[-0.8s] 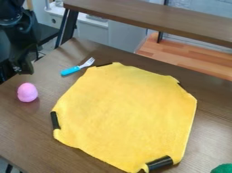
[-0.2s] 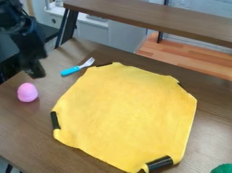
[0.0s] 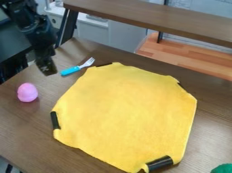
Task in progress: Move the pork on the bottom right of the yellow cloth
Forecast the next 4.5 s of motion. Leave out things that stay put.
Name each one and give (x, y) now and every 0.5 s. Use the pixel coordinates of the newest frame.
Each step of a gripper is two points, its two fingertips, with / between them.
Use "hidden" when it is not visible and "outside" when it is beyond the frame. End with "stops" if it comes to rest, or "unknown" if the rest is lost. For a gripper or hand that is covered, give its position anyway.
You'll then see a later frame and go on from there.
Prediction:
fork with blue handle: (77, 68) (77, 68) (77, 68) (77, 68) (76, 66) (70, 56) (70, 60) (92, 95) (112, 116) (132, 136)
black robot gripper: (55, 72)/(46, 75) (62, 70)/(50, 64) (67, 70)/(51, 59) (70, 70)/(59, 63) (70, 73)/(63, 68) (61, 65)/(57, 61) (58, 70)/(55, 66) (76, 108)/(75, 102) (100, 133)/(96, 125) (125, 158)/(117, 148)

